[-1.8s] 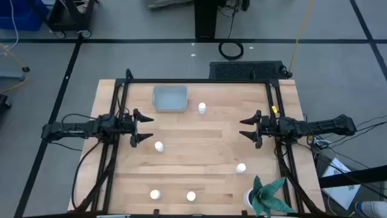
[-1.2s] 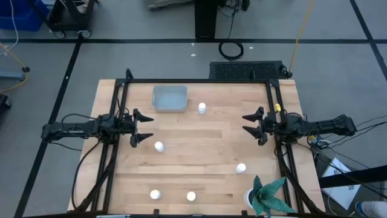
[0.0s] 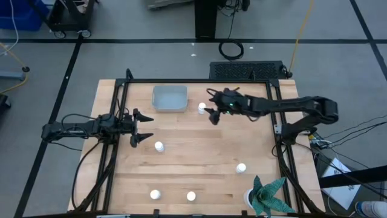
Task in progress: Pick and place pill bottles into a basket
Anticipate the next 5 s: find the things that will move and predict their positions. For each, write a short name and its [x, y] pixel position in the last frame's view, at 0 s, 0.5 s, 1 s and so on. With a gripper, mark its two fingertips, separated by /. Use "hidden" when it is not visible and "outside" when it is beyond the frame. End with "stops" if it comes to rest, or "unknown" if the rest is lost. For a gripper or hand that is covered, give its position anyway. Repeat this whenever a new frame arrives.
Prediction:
white pill bottle: [202, 108] [202, 108] [202, 108] [202, 108] [202, 108] [202, 108] [195, 102] [189, 96] [183, 92] [181, 94] [179, 97]
robot's right gripper: [203, 108]/[208, 100] [198, 105]/[205, 97] [198, 107]/[204, 99] [198, 109]/[205, 101] [198, 109]/[203, 103] [198, 108]/[201, 104] [195, 99]/[197, 95] [189, 95]/[192, 90] [179, 91]/[182, 85] [174, 92]/[177, 87] [176, 98]/[179, 93]

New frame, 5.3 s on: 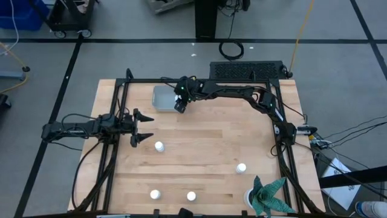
robot's right gripper: [177, 101]/[179, 97] [177, 103]/[179, 99] [177, 105]/[180, 99] [176, 104]/[179, 98] [173, 102]/[175, 96] [185, 111]/[186, 102] [224, 124]/[225, 116] [236, 131]/[236, 123] [242, 130]/[242, 122] [242, 128]/[242, 121] [244, 124]/[245, 117]

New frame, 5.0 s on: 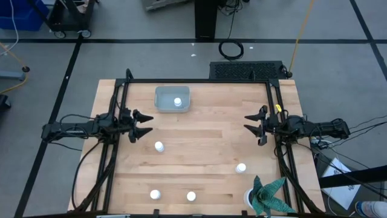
white pill bottle: [159, 147] [159, 147] [159, 147] [159, 147] [159, 147] [159, 147] [159, 147] [159, 138] [160, 126] [161, 113] [166, 94]
robot's left gripper: [153, 118]/[153, 128] [154, 121]/[154, 131] [158, 127]/[158, 139] [160, 134]/[163, 147] [158, 136]/[163, 148] [158, 138]/[163, 151] [159, 140]/[162, 150] [161, 141]/[163, 148] [163, 132]/[166, 138] [159, 106]/[163, 112] [166, 88]/[170, 94]

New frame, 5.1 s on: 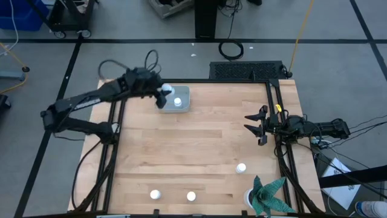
white pill bottle: [167, 90] [167, 82] [169, 88] [167, 92] [166, 94] [166, 96] stops
robot's left gripper: [167, 85]/[170, 91] [166, 79]/[170, 83] [168, 87]/[172, 92] [167, 91]/[170, 96] [165, 91]/[169, 95] [165, 93]/[169, 98] [165, 93]/[169, 98] [163, 90]/[168, 96] [164, 102]/[165, 109] [157, 122]/[157, 125] [157, 131]/[157, 131]

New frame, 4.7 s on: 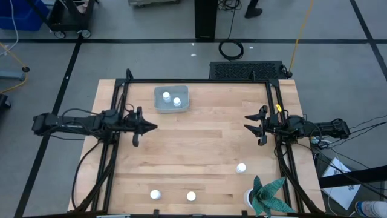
robot's left gripper: [158, 126]/[158, 127] [155, 130]/[155, 130] [147, 127]/[147, 127] [148, 125]/[148, 127] [148, 125]/[148, 128] [148, 123]/[148, 126] stops
robot's right gripper: [244, 124]/[245, 117] [244, 124]/[245, 117] [244, 124]/[245, 117] [246, 122]/[246, 115] [250, 116]/[249, 111] [241, 139]/[239, 132] [224, 157]/[227, 148] [234, 159]/[241, 152] [236, 166]/[243, 159] [237, 170]/[244, 162] [237, 170]/[244, 163]

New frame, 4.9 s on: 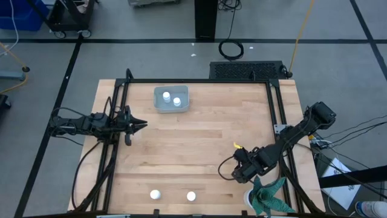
white pill bottle: hidden hidden hidden hidden [227, 150] [212, 129] [198, 108] [196, 110] [193, 95] [176, 86] [180, 90]
robot's right gripper: [237, 170]/[244, 163] [238, 170]/[244, 164] [239, 169]/[242, 164] [235, 162]/[238, 157] [228, 152]/[232, 147] [210, 132]/[213, 127] [199, 110]/[201, 105] [197, 112]/[200, 106] [194, 97]/[196, 92] [176, 86]/[179, 81] [182, 87]/[185, 83]

